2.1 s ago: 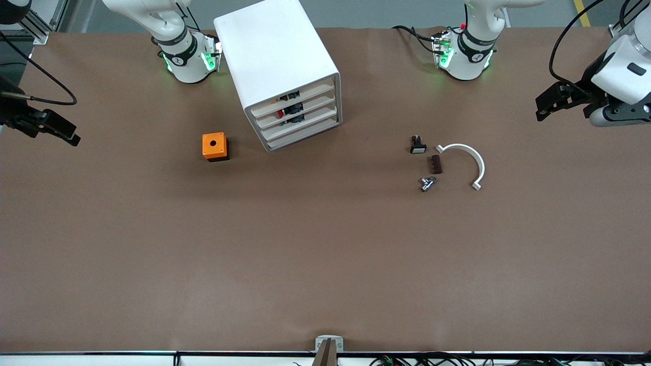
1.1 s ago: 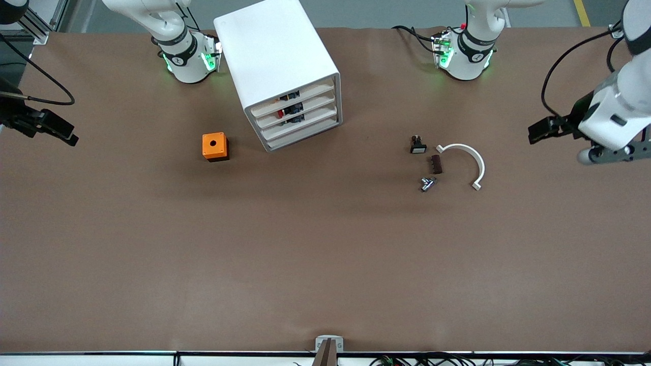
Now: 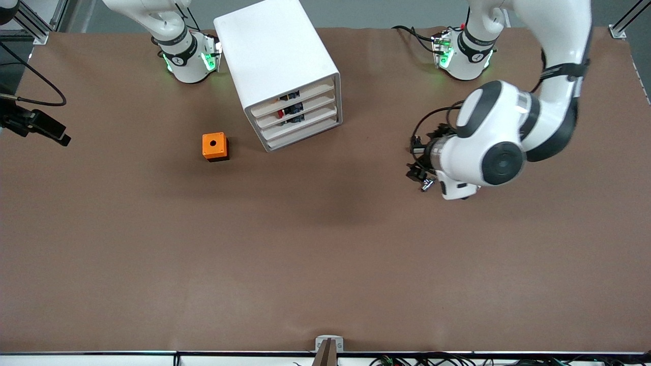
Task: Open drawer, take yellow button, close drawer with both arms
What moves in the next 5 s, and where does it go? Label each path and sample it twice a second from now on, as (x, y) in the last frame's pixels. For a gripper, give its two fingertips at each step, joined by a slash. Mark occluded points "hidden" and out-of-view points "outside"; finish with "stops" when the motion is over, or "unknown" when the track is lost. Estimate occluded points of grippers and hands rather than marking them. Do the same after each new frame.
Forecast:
white drawer: (281, 67) (281, 67) (281, 67) (281, 67) (281, 68) (284, 75) (296, 105) (298, 109) stops
yellow button with black body: (288, 97) (288, 97) (288, 97) (288, 97) (289, 97) (292, 104) (303, 132) (304, 135) stops
robot's left gripper: (409, 165)/(427, 137) (362, 148)/(370, 119) (335, 129)/(335, 105) (321, 114)/(317, 95) (314, 95)/(312, 85) (315, 96)/(314, 93) (330, 132)/(330, 129) (334, 144)/(332, 134) (361, 172)/(358, 151) (398, 191)/(397, 167) (413, 199)/(417, 169)
robot's right gripper: (29, 134)/(67, 142) (29, 134)/(67, 143) (27, 135)/(65, 143) (54, 136)/(86, 148) (95, 132)/(121, 149) (125, 127)/(148, 147) (174, 124)/(196, 148) (223, 119)/(241, 146) (271, 123)/(286, 149) (294, 122)/(309, 146) (300, 127)/(313, 149)

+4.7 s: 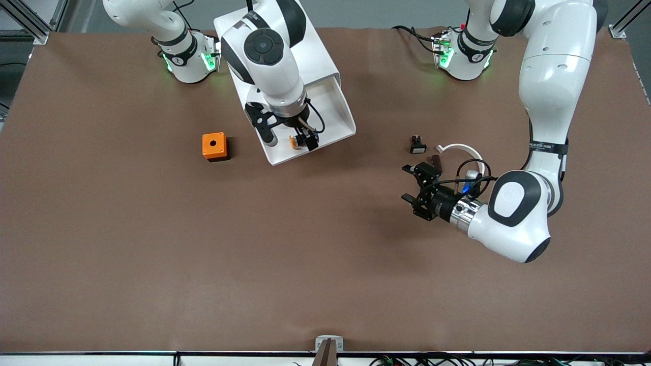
white drawer: (299, 112) (299, 112) (299, 112) (299, 112) (299, 112) (299, 112) (295, 103) (288, 85) (284, 75) (281, 69) (281, 67)
yellow button with black body: (304, 138) (303, 140) (288, 142) (247, 156) (183, 184) (145, 211) (144, 228) (150, 235) (155, 233) stops
robot's left gripper: (403, 194)/(404, 168) (419, 198)/(427, 166) (429, 194)/(451, 170) (407, 194)/(436, 179) (354, 187)/(383, 176) (321, 171)/(348, 158) (306, 151)/(332, 138) (295, 128)/(321, 116) (291, 119)/(317, 107) stops
robot's right gripper: (297, 124)/(312, 147) (302, 130)/(312, 147) (297, 132)/(304, 142) (248, 148)/(259, 157) (181, 179)/(193, 185) (140, 208)/(152, 211) (145, 225)/(157, 225) (145, 232)/(157, 231) (152, 231)/(163, 230) (142, 232)/(167, 229) (119, 228)/(148, 227)

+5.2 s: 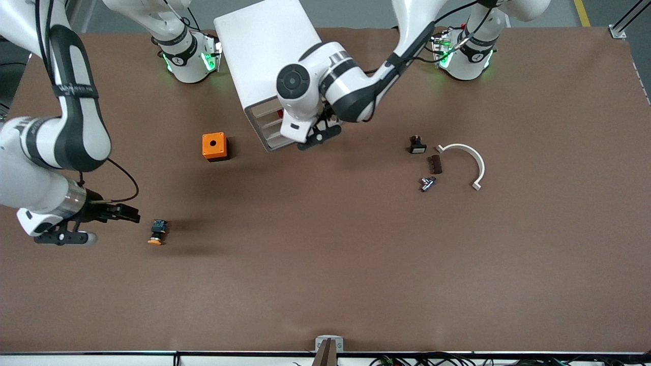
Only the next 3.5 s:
robot's left gripper: (301, 131)/(326, 119) (374, 190)/(398, 169) (450, 215)/(476, 193) (498, 211)/(528, 191) (528, 180)/(566, 167) (535, 139)/(577, 128) (540, 122)/(582, 115) (537, 121)/(579, 114)
robot's right gripper: (107, 219)/(137, 220) (77, 196)/(110, 196) (58, 173)/(94, 172) (38, 157)/(76, 158) (29, 150)/(69, 153) (23, 145)/(65, 149) stops

